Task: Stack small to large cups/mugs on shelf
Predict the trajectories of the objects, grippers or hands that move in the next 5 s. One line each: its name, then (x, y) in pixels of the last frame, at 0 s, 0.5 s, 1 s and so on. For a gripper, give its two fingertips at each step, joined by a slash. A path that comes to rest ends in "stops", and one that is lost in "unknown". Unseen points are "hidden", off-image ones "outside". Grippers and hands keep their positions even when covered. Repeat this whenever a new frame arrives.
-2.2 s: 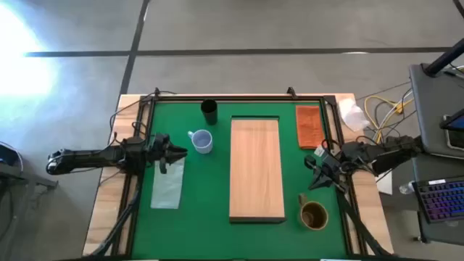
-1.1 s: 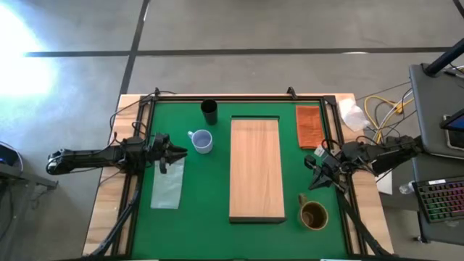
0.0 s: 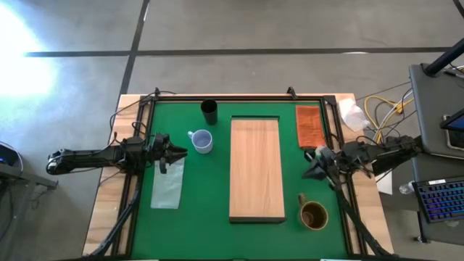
robot's left gripper: (188, 152)/(188, 155) (188, 152)/(188, 155) (188, 152)/(188, 155) (188, 152)/(188, 155) (188, 152)/(188, 155) (188, 152)/(188, 155) (188, 147)/(188, 149) (169, 114)/(170, 116) (181, 102)/(185, 104) (196, 85)/(199, 86) (196, 97)/(201, 100)
robot's right gripper: (300, 175)/(300, 175) (300, 156)/(300, 156) (333, 126)/(332, 125) (305, 139)/(306, 133) (322, 162)/(325, 156) (304, 152)/(306, 146) (302, 139)/(305, 133) (297, 114)/(302, 112) (297, 108)/(303, 107) (305, 106)/(309, 106) (307, 106)/(312, 105)

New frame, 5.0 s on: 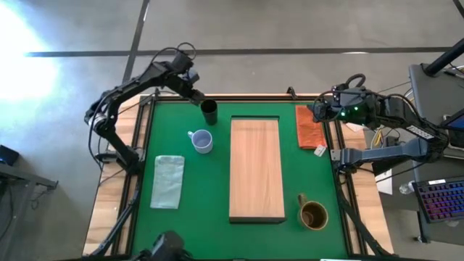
black cup: (210, 112) (210, 112) (210, 112) (210, 107) (235, 114) (249, 125) (253, 130) (255, 131) (255, 130) (253, 129) (250, 129)
robot's left gripper: (196, 97)/(201, 100) (200, 98)/(206, 102) (204, 103)/(208, 106) (204, 96)/(204, 96) (232, 99)/(232, 99) (244, 111)/(244, 111) (247, 116)/(247, 116) (251, 117)/(251, 117) (253, 116)/(254, 120) (251, 114)/(252, 118) (245, 111)/(247, 115)
robot's right gripper: (307, 106)/(312, 105) (307, 106)/(311, 105) (307, 106)/(312, 105) (309, 108)/(313, 107) (297, 118)/(300, 118) (280, 129)/(280, 129) (269, 132)/(269, 132) stops

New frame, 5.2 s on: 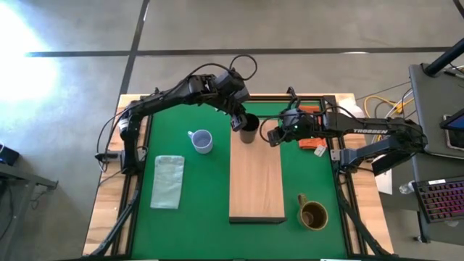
robot's left gripper: (245, 110)/(247, 115) (248, 114)/(249, 117) (252, 115)/(252, 115) (238, 109)/(238, 109) (239, 130)/(239, 130) (242, 130)/(243, 130) (227, 119)/(227, 119) (222, 117)/(222, 118) (210, 124)/(211, 124) (198, 121)/(198, 121) (200, 120)/(200, 120)
robot's right gripper: (267, 134)/(267, 134) (268, 134)/(268, 134) (268, 134)/(268, 134) (273, 131)/(273, 131) (274, 126)/(274, 126) (276, 128)/(276, 128) (286, 124)/(286, 124) (315, 152)/(315, 152) (327, 179)/(330, 177) (320, 206)/(330, 205) (324, 209)/(333, 208)

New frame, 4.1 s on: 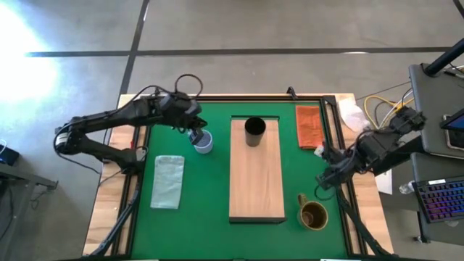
robot's left gripper: (207, 123)/(207, 123) (198, 121)/(198, 121) (200, 120)/(200, 120) (199, 121)/(200, 121) (201, 119)/(201, 120) (202, 118)/(203, 119) (209, 116)/(209, 116) stops
robot's right gripper: (326, 183)/(331, 181) (321, 212)/(331, 211) (324, 209)/(333, 208) (319, 210)/(329, 208) (289, 188)/(295, 187) (294, 165)/(300, 159) (309, 199)/(307, 188) (346, 220)/(340, 210) (335, 233)/(329, 223) (324, 233)/(319, 224) (321, 233)/(317, 223)

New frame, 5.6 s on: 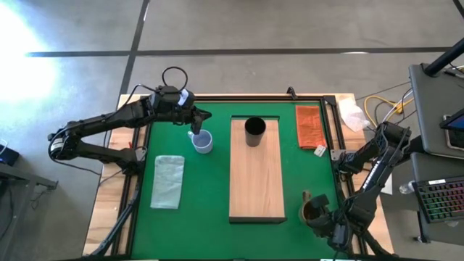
large brown mug: (313, 212) (315, 205) (314, 182) hidden hidden hidden hidden hidden (255, 166) stops
robot's left gripper: (212, 114)/(212, 114) (212, 114)/(212, 114) (212, 114)/(212, 114) (212, 117)/(212, 118) (213, 121)/(213, 121) (211, 118)/(211, 118) (207, 120)/(207, 121) (208, 124)/(208, 125) (216, 150)/(216, 150) (227, 170)/(227, 170) (239, 177)/(239, 178)
robot's right gripper: (319, 229)/(318, 225) (318, 222)/(317, 221) (314, 201)/(314, 199) (298, 170)/(299, 169) (272, 168)/(273, 167) (252, 179)/(252, 178) (249, 180)/(250, 179) (246, 177)/(250, 169) (262, 151)/(263, 150) (283, 140)/(283, 140) (273, 141)/(273, 141)

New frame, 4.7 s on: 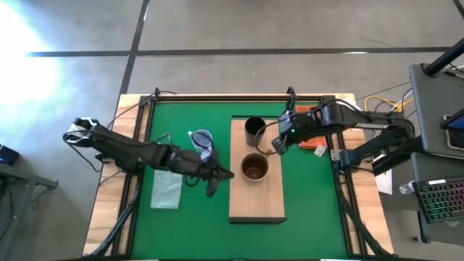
robot's left gripper: (235, 175)/(235, 176) (241, 176)/(241, 177) (241, 170)/(241, 170) (241, 164)/(241, 164) (240, 161)/(241, 161) (240, 158)/(240, 159) (240, 160)/(241, 160) (242, 159)/(242, 159) (220, 149)/(220, 149) (212, 126)/(214, 131) (212, 118)/(213, 127)
robot's right gripper: (280, 139)/(280, 139) (270, 143)/(270, 142) (271, 151)/(271, 151) (274, 156)/(274, 156) (274, 158)/(274, 158) (280, 149)/(280, 149) (283, 146)/(283, 146) (283, 145)/(283, 145) (283, 144)/(283, 144) (277, 141)/(279, 138) (278, 130)/(281, 127)

